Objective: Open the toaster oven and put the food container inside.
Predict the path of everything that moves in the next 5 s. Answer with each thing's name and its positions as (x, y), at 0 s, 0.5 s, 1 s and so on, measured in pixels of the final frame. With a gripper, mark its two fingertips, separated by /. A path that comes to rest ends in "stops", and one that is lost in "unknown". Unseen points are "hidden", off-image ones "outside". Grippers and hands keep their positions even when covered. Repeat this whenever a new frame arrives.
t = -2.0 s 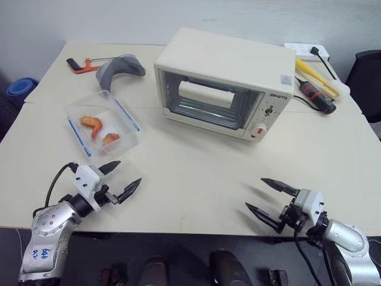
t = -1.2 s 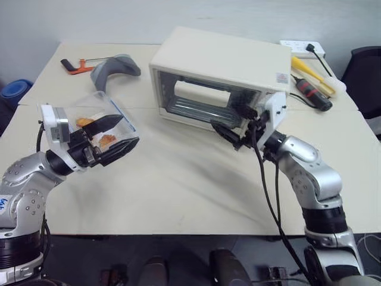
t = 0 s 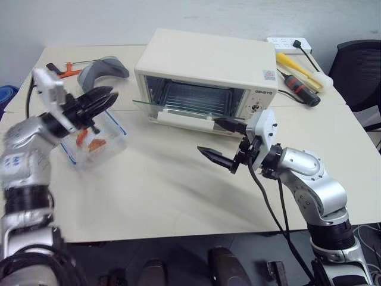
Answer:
white toaster oven: (206, 83) (202, 83) (231, 95) (228, 94) (229, 91) (227, 89) stops
glass oven door with white handle: (190, 117) (190, 125) (223, 153) (221, 138) (218, 136) (210, 143) (207, 157) (206, 160) stops
clear plastic food container with blue clips: (90, 134) (81, 136) (105, 126) (102, 127) (110, 123) stops
left gripper: (113, 88)/(118, 94) (146, 97)/(147, 99) (154, 120)/(155, 122) (166, 125)/(166, 126) (176, 105)/(177, 108) (178, 125)/(178, 127) (176, 156)/(177, 158) (166, 158)/(166, 160) (146, 151)/(148, 154) (127, 144)/(129, 147) (138, 139)/(140, 142)
right gripper: (213, 120)/(197, 147) (213, 129)/(197, 158) (254, 157)/(236, 185) (251, 136)/(227, 162) (243, 138)/(223, 165) (260, 148)/(241, 176) (283, 160)/(264, 189) (276, 158)/(259, 189) (262, 153)/(248, 185) (248, 147)/(237, 182) (241, 146)/(230, 182)

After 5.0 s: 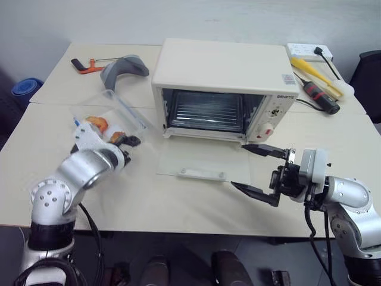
white toaster oven: (224, 89) (224, 89) (227, 89) (226, 89) (224, 89) (224, 89) (226, 89) (222, 88) (228, 89) (233, 89) (229, 89)
clear plastic food container with blue clips: (109, 123) (107, 121) (100, 117) (103, 113) (105, 109) (81, 115) (101, 126) (153, 150) (194, 147) (198, 147) (197, 145)
left gripper: (138, 139)/(140, 142) (132, 126)/(134, 129) (74, 126)/(76, 130) (92, 130)/(93, 133) (101, 131)/(103, 133) (62, 128)/(64, 130) (72, 126)/(73, 129) (125, 136)/(126, 139) (167, 125)/(168, 128) (176, 129)/(176, 131) (173, 150)/(174, 152)
right gripper: (241, 146)/(230, 182) (245, 151)/(233, 186) (246, 155)/(235, 189) (248, 156)/(236, 191) (249, 157)/(237, 192) (250, 150)/(237, 185) (255, 146)/(242, 180) (264, 149)/(249, 181) (271, 151)/(251, 182) (263, 154)/(245, 179) (237, 164)/(228, 177)

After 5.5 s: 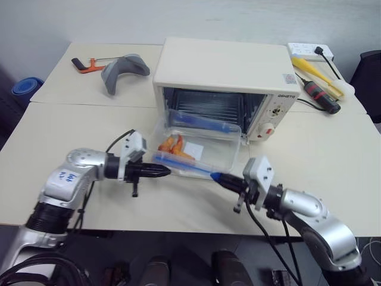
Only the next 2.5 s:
white toaster oven: (226, 89) (223, 88) (215, 84) (218, 85) (215, 84) (214, 83)
glass oven door with white handle: (205, 160) (204, 159) (201, 156) (204, 155) (204, 133) (204, 107)
clear plastic food container with blue clips: (196, 144) (208, 110) (201, 104) (203, 105) (200, 105) (199, 105)
left gripper: (170, 170)/(171, 172) (188, 126)/(189, 127) (176, 144)/(177, 145) (138, 164)/(140, 184) (121, 141)/(131, 167) (122, 154)/(133, 182)
right gripper: (211, 174)/(211, 176) (224, 130)/(223, 132) (238, 135)/(238, 136) (256, 167)/(255, 169) (239, 136)/(239, 139) (248, 151)/(245, 164)

